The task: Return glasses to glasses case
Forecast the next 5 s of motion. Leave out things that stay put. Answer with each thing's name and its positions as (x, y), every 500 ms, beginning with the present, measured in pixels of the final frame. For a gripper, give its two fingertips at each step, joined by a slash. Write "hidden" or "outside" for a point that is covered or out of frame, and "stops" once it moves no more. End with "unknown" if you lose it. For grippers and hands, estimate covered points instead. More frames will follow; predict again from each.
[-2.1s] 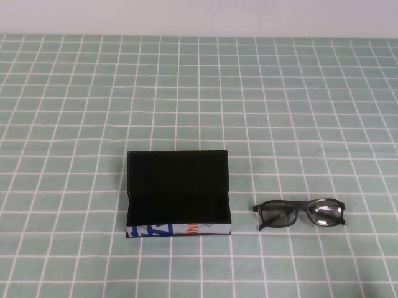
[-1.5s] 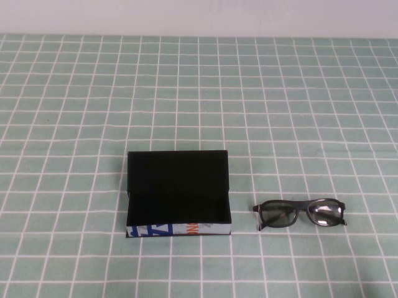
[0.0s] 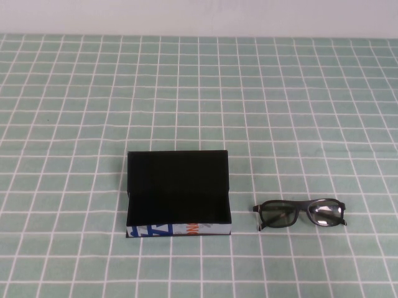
black-framed glasses: (300, 214) (300, 214) (300, 214) (300, 214) (300, 214) (300, 214) (300, 214) (300, 214) (300, 214) (303, 216) (283, 171)
robot's right gripper: outside outside outside outside (335, 142)/(335, 142) (305, 173)/(305, 173) (302, 195)/(305, 178) (303, 217)/(304, 199) (299, 214)/(299, 196) (301, 218)/(301, 215) (279, 171)/(280, 169)

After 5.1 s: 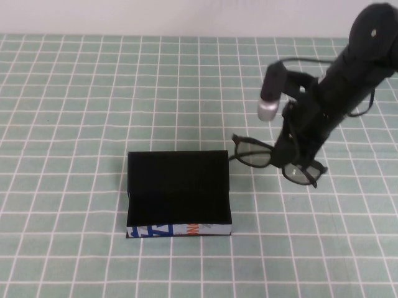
black-framed glasses: (278, 160) (200, 165) (180, 195) (183, 205) (180, 214) (180, 214) (180, 214) (181, 212) (183, 209) stops
robot's left gripper: outside outside outside outside outside (37, 269)/(37, 269) (109, 247)/(109, 247) (151, 236)/(151, 236) (170, 237)/(170, 237) stops
robot's right gripper: (275, 162)/(275, 159) (190, 163)/(190, 159) (180, 200)/(180, 198) (182, 206)/(183, 196) (180, 203)/(180, 193) (149, 129)/(149, 129) (203, 81)/(203, 81) (194, 96)/(194, 96) (191, 126)/(191, 126) (194, 135)/(194, 135) (193, 145)/(193, 145)

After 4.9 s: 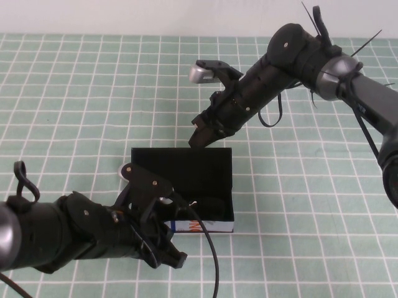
black glasses case with printed side: (182, 190) (182, 190) (182, 190) (182, 190) (181, 191) (181, 193) (180, 200) (179, 206) (178, 211) stops
robot's left gripper: (169, 237)/(169, 237) (168, 236)/(168, 236) (168, 236)/(168, 236) (168, 236)/(168, 236) (168, 235)/(168, 235) (168, 235)/(168, 235) (167, 234)/(167, 234) (167, 233)/(167, 233) (166, 232)/(166, 232) (172, 241)/(172, 241) (172, 197)/(172, 197)
robot's right gripper: (194, 145)/(194, 145) (197, 149)/(197, 149) (221, 107)/(221, 107) (204, 144)/(204, 144) (199, 147)/(199, 147) (202, 148)/(202, 148) (202, 143)/(202, 143) (190, 155)/(190, 155) (161, 186)/(161, 186) (168, 198)/(168, 198) (187, 103)/(187, 103)

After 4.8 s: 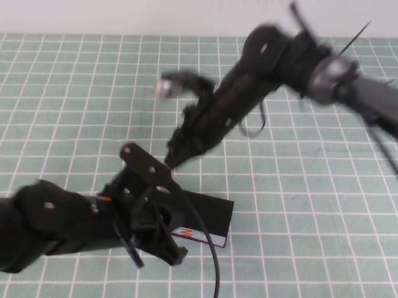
robot's left gripper: (180, 221)/(180, 221) (161, 267)/(161, 267) (88, 231)/(88, 231) (62, 170)/(62, 170) (25, 209)/(25, 209) outside outside outside outside outside outside
robot's right gripper: (170, 165)/(170, 165) (209, 32)/(209, 32) (314, 150)/(314, 150) outside outside outside stops

